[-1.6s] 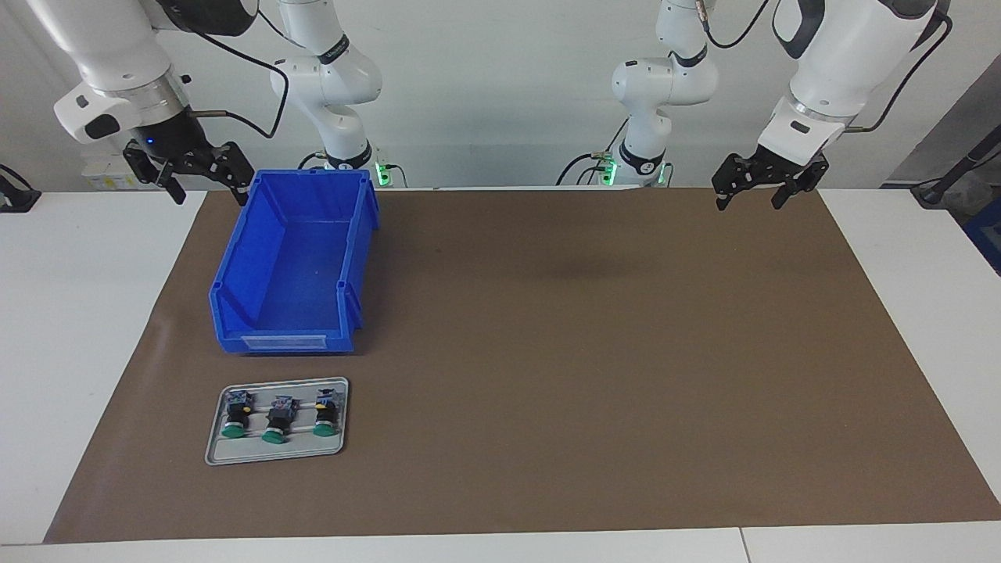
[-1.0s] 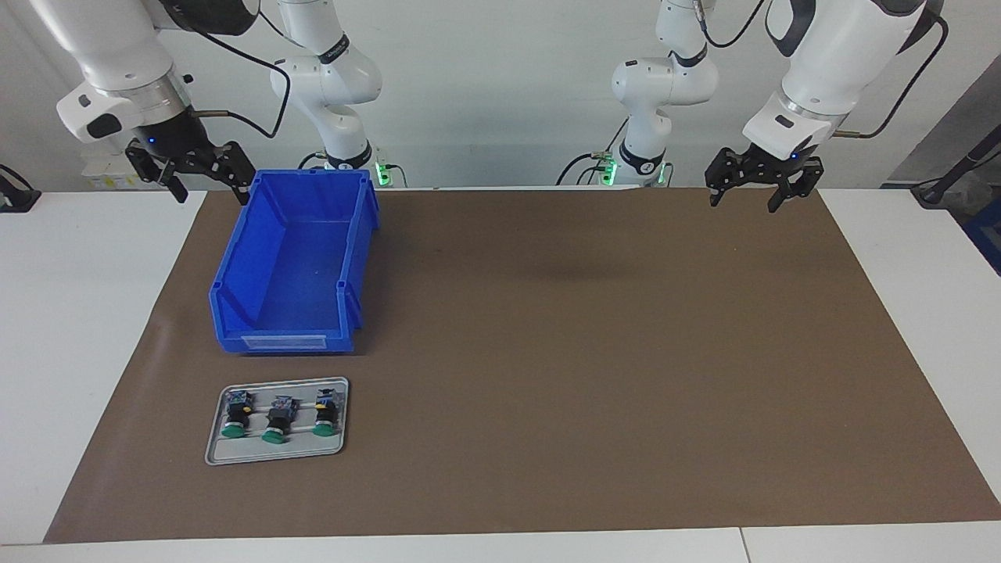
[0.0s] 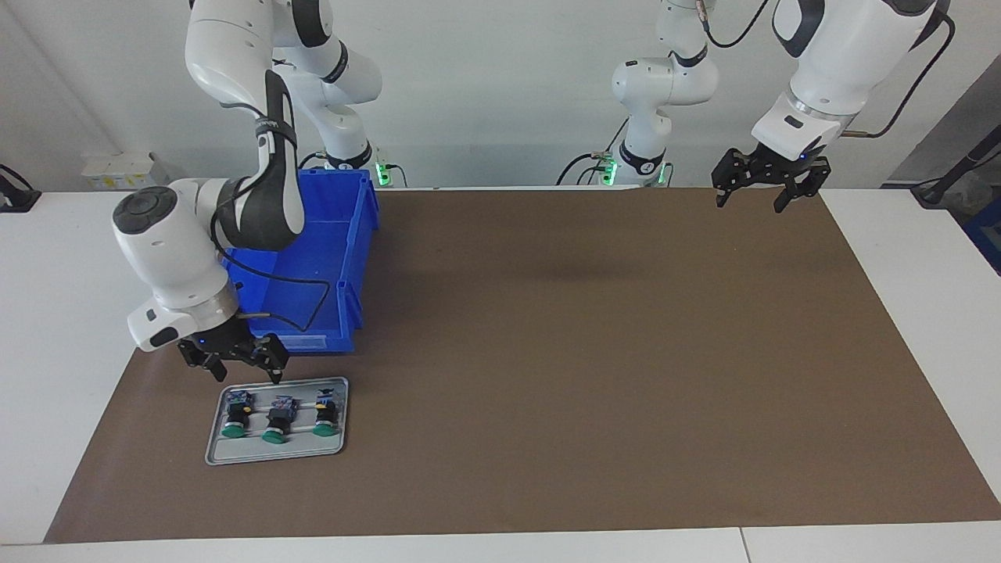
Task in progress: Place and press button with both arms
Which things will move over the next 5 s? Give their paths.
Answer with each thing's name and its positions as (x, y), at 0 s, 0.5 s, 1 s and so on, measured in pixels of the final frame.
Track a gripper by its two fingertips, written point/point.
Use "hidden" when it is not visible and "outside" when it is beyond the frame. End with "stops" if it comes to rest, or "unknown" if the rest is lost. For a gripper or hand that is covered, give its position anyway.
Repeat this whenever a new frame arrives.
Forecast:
green-capped push button: (280, 419) (279, 420) (277, 420) (264, 417) (261, 391) (322, 351) (411, 322) (499, 305) (529, 312) (532, 313) (537, 309)
robot's right gripper: (224, 379)/(276, 381) (253, 413)/(301, 414) (257, 411)/(301, 413) (266, 417)/(286, 418) (251, 384)/(268, 394) (351, 335)/(357, 353) (472, 302)/(473, 319) (525, 305)/(528, 320) (536, 311)/(540, 324) (539, 311)/(542, 325) (545, 305)/(549, 318)

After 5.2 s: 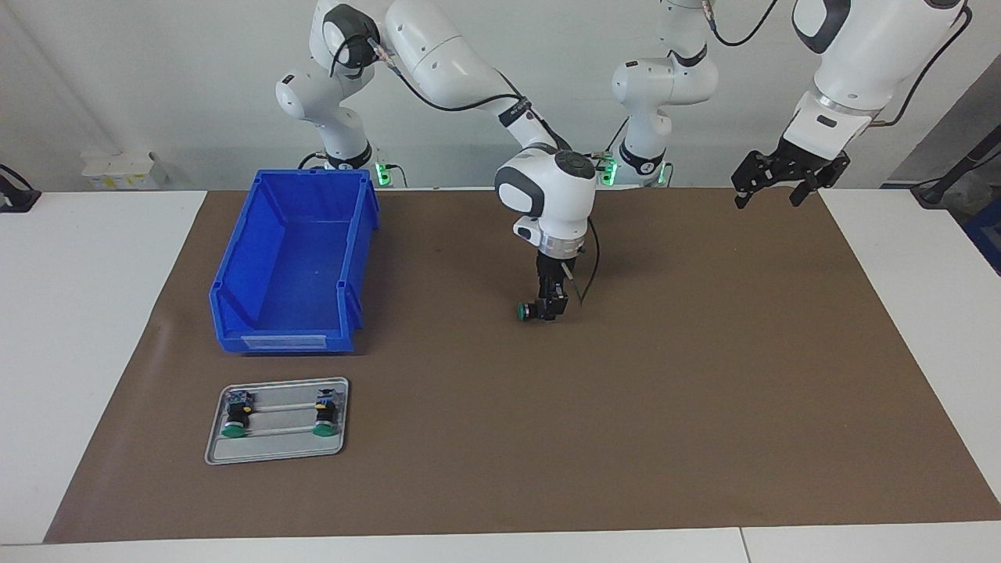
robot's left gripper: (743, 204)/(795, 200) (743, 204)/(795, 200) (752, 204)/(803, 199) (745, 204)/(796, 200) (743, 204)/(794, 201) (737, 204)/(790, 201) (727, 205)/(780, 204) (679, 224)/(733, 228) (600, 237)/(647, 258) (547, 248)/(577, 279) (543, 262)/(563, 294)
robot's right gripper: (545, 301)/(550, 320) (537, 283)/(551, 312) (454, 278)/(478, 308) (346, 259)/(380, 287) (245, 240)/(286, 261) (198, 234)/(244, 249) (162, 177)/(220, 186) (171, 181)/(229, 188) (176, 196)/(234, 202) (185, 195)/(244, 200) (184, 194)/(243, 199)

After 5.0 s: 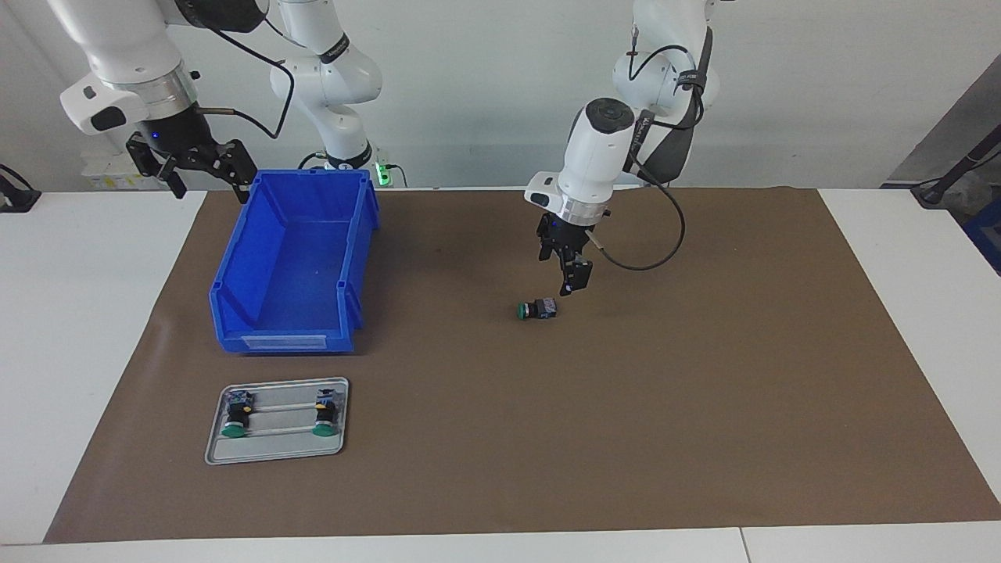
robot's left gripper: (543, 262)/(564, 294) (534, 278)/(551, 310) (528, 291)/(544, 323) (521, 296)/(537, 327) (518, 298)/(534, 329) (517, 299)/(533, 329) (515, 304)/(531, 332) (516, 305)/(529, 331) (520, 313)/(528, 328) (524, 317)/(528, 325) (526, 319)/(528, 323)

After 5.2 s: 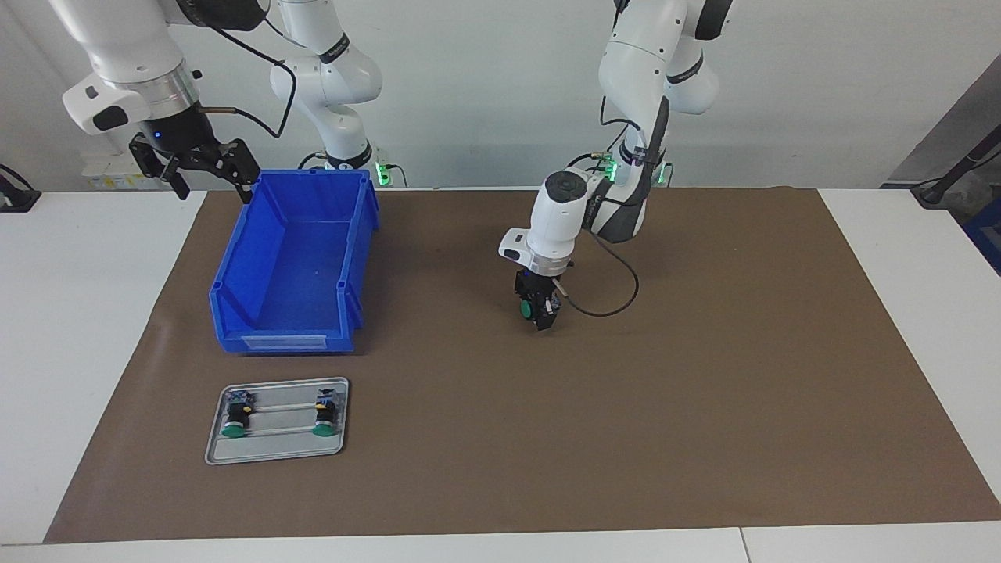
green-capped push button: (540, 305) (540, 311) (540, 311) (540, 311) (540, 311) (540, 311) (541, 311) (546, 311) (566, 309) (586, 308) (601, 303)
robot's left gripper: (525, 316)/(532, 327) (521, 308)/(538, 333) (520, 304)/(539, 333) (521, 302)/(541, 331) (524, 308)/(537, 328) (528, 313)/(536, 325) (531, 315)/(538, 326) (532, 316)/(540, 327) (555, 316)/(565, 327) (582, 314)/(595, 324) (592, 308)/(606, 318)

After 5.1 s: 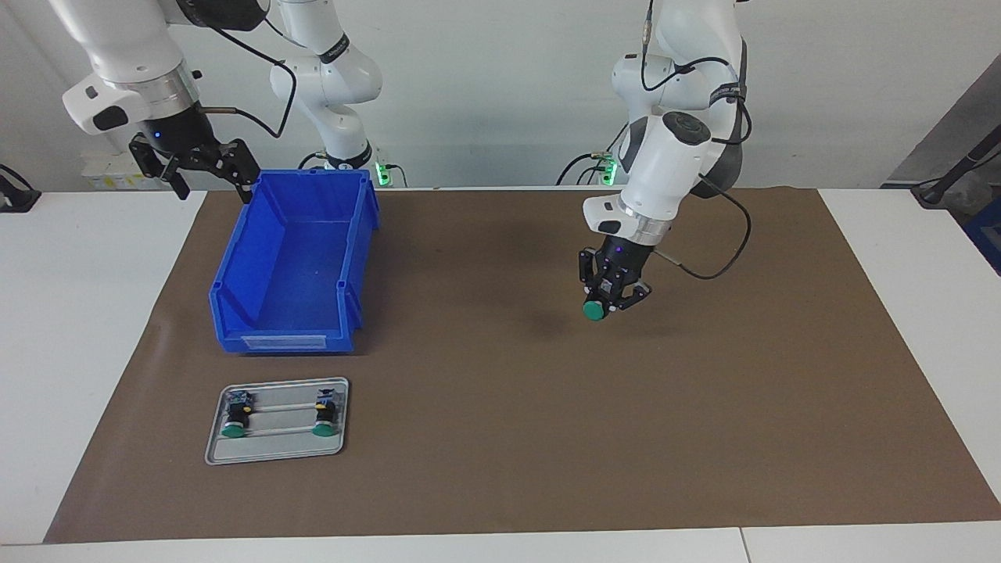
green-capped push button: (602, 300) (623, 302) (663, 294) (685, 274) (705, 253) (691, 246) (671, 249) (644, 261) (616, 279) (603, 292) (601, 301)
robot's left gripper: (589, 306)/(603, 316) (608, 307)/(622, 318) (669, 288)/(680, 301) (693, 269)/(703, 283) (691, 252)/(700, 266) (679, 243)/(687, 256) (659, 245)/(666, 258) (635, 255)/(643, 268) (602, 279)/(610, 293) (594, 294)/(602, 308) (592, 298)/(600, 312)

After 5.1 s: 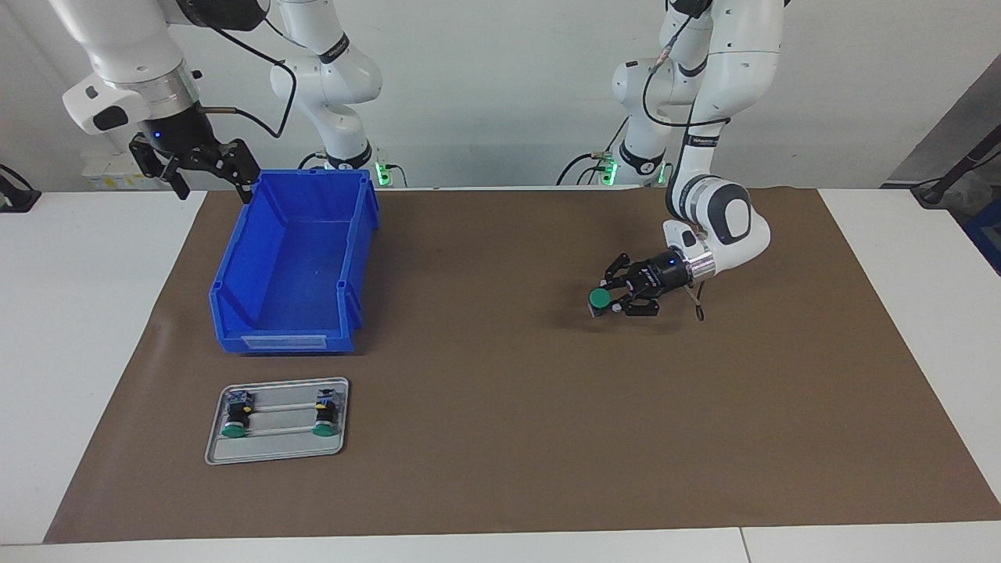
green-capped push button: (601, 302) (589, 299) (580, 302) (579, 303) (578, 303) (577, 303) stops
robot's left gripper: (590, 298)/(598, 311) (578, 297)/(585, 310) (573, 298)/(580, 311) (572, 299)/(578, 312) (570, 299)/(576, 312) (570, 299)/(576, 312) (568, 299)/(574, 312) (568, 296)/(573, 308) stops

